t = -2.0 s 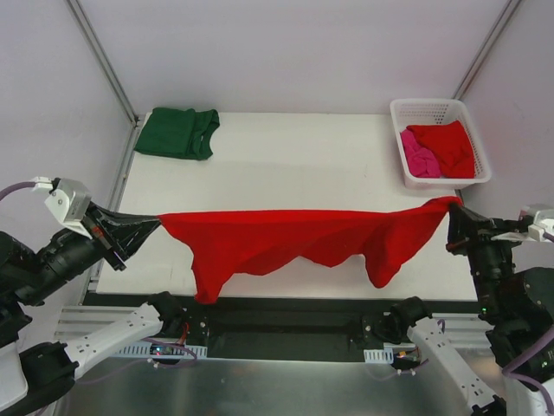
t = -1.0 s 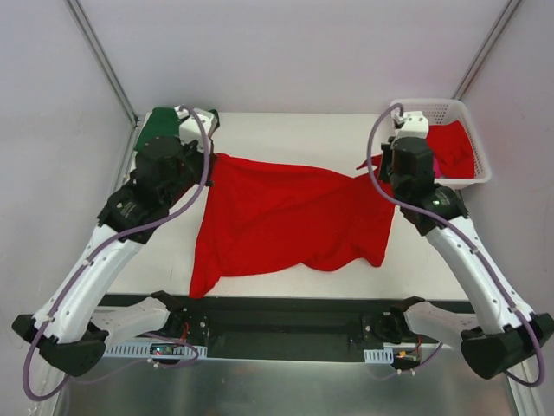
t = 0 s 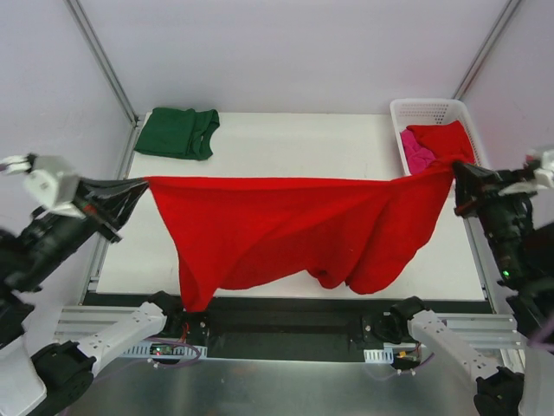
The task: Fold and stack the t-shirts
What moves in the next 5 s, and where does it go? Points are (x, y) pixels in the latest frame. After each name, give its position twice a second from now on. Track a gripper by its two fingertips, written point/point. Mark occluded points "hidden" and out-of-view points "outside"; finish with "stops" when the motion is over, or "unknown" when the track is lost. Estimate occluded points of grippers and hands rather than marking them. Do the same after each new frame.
red t-shirt: (296, 230) (296, 198) (294, 213) (291, 232) (291, 236) stops
robot's left gripper: (148, 176)/(149, 177) (198, 136)/(199, 136) (145, 148)/(146, 149) (203, 134)/(203, 135) (219, 148)/(220, 149) (202, 133)/(232, 143) (199, 151)/(231, 159) (225, 175)/(252, 182) (225, 170)/(250, 176) (223, 166)/(245, 169) (222, 165)/(241, 166)
robot's right gripper: (457, 159)/(457, 159) (433, 128)/(433, 128) (520, 146)/(520, 146) (399, 137)/(399, 137) (363, 151)/(363, 151) (349, 152)/(376, 148) (365, 165)/(396, 165) (356, 203)/(384, 207) (355, 218)/(381, 225) (356, 215)/(380, 224) (354, 213)/(379, 222)

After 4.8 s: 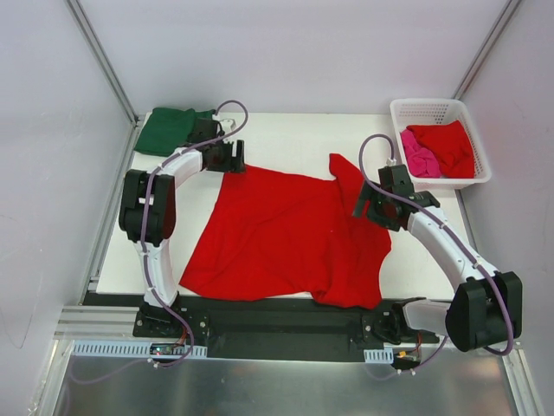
red t-shirt: (293, 237) (293, 237) (293, 237) (293, 237) (292, 236) (286, 234) (281, 232) (275, 230) stops
robot's left gripper: (226, 168)/(245, 170) (223, 159)/(240, 160) (224, 162)/(241, 161) (226, 163)/(241, 161) (233, 165)/(239, 164) (234, 168)/(235, 168) (216, 164)/(217, 164) (203, 165)/(204, 165) stops
robot's right gripper: (355, 215)/(379, 223) (353, 213)/(377, 222) (352, 210)/(377, 218) (353, 208)/(377, 216) (353, 206)/(378, 214) (351, 206)/(376, 213) (344, 170)/(365, 179) (342, 167)/(362, 177) (334, 156)/(351, 167) (332, 156)/(345, 168) (334, 167)/(347, 178)

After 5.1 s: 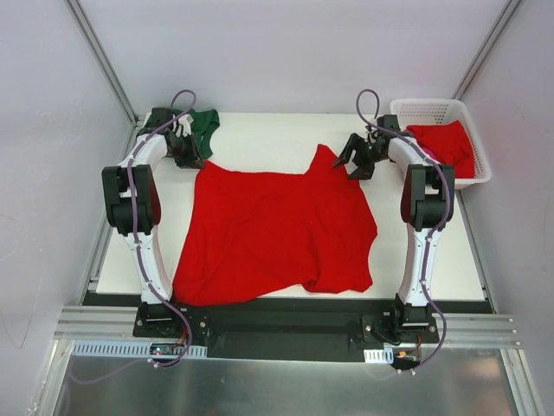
red t-shirt: (276, 230) (276, 229) (276, 229) (276, 229) (276, 229) (274, 230) (268, 234) (259, 242) stops
robot's right gripper: (335, 167)/(349, 178) (340, 167)/(357, 176) (346, 167)/(364, 176) (348, 169)/(364, 176) (345, 171)/(353, 176) (341, 185)/(341, 185) (307, 197)/(307, 197) (285, 266)/(291, 264) (294, 245)/(314, 236) (295, 239)/(315, 233) (304, 241)/(307, 240)

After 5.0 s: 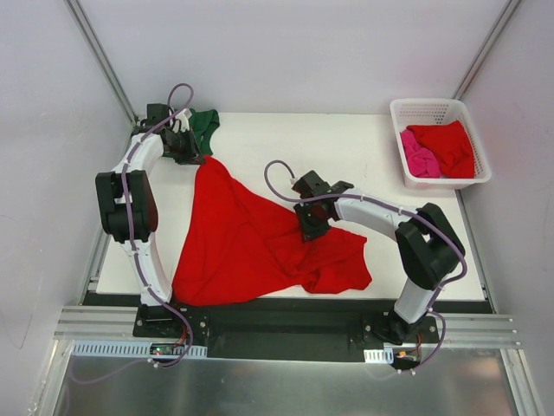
red t-shirt: (258, 243) (258, 243) (264, 224) (270, 216) (264, 221) (250, 235) (251, 238) stops
robot's left gripper: (205, 161)/(205, 161) (205, 162)/(205, 162) (196, 147)/(196, 147) (186, 143)/(186, 143) (184, 149)/(185, 149) (192, 152)/(192, 152) (211, 155)/(211, 155) stops
robot's right gripper: (304, 241)/(308, 240) (309, 239)/(309, 239) (357, 169)/(357, 169) (390, 144)/(390, 144) (376, 156)/(376, 156) (312, 229)/(312, 229) (272, 250)/(285, 243) (305, 237)/(323, 232) (316, 247)/(330, 248) stops

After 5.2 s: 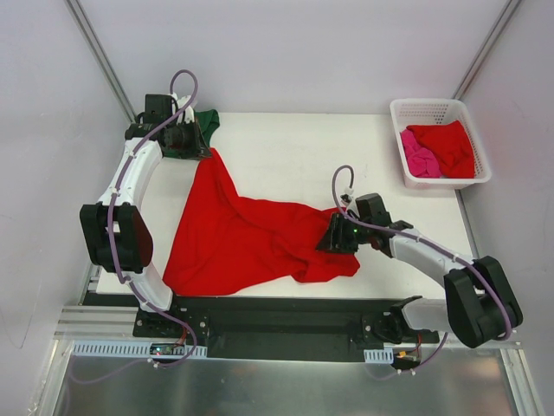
red t-shirt: (251, 239) (251, 239) (251, 239) (255, 235) (270, 226) (283, 218) (284, 215) (282, 219) (290, 244) (298, 270) (289, 258)
robot's left gripper: (211, 154)/(211, 154) (211, 154)/(211, 154) (210, 157)/(211, 157) (208, 157)/(208, 157) (192, 160)/(192, 160) (158, 159)/(159, 159) (118, 177)/(118, 177) (82, 190)/(83, 190) (93, 217)/(94, 217) (82, 258)/(83, 259) (200, 117)/(201, 117)
robot's right gripper: (316, 248)/(325, 250) (313, 253)/(315, 254) (324, 232)/(324, 232) (357, 206)/(357, 206) (409, 147)/(409, 147) (447, 136)/(447, 136) (491, 154)/(491, 154) (507, 156)/(507, 156) (524, 178)/(524, 178) (541, 183)/(541, 183) (371, 130)/(371, 130)

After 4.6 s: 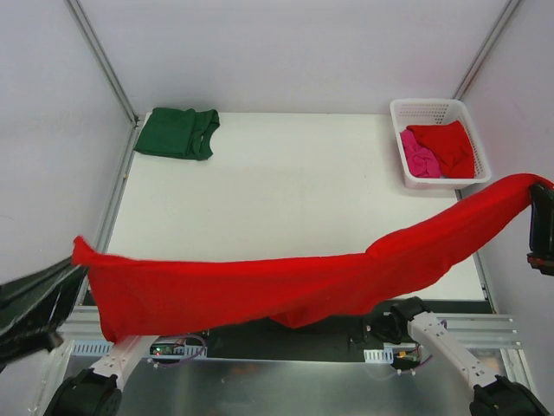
red t-shirt: (299, 274) (287, 255) (276, 236) (268, 224) stops
robot's left gripper: (93, 240)/(93, 241) (204, 121)/(204, 121) (216, 143)/(216, 143) (207, 132)/(208, 132) (205, 126)/(206, 126) (188, 125)/(214, 125) (193, 131)/(219, 131) (205, 149)/(228, 150) (206, 145)/(227, 147) (205, 150)/(223, 152) (209, 151)/(213, 151)
robot's right gripper: (536, 177)/(536, 177) (359, 143)/(359, 143) (348, 143)/(348, 143) (354, 125)/(354, 125) (360, 129)/(360, 129) (351, 127)/(375, 125) (348, 150)/(364, 151) (329, 233)/(344, 234) (318, 257)/(331, 257) (311, 256)/(324, 255) (311, 256)/(324, 255)

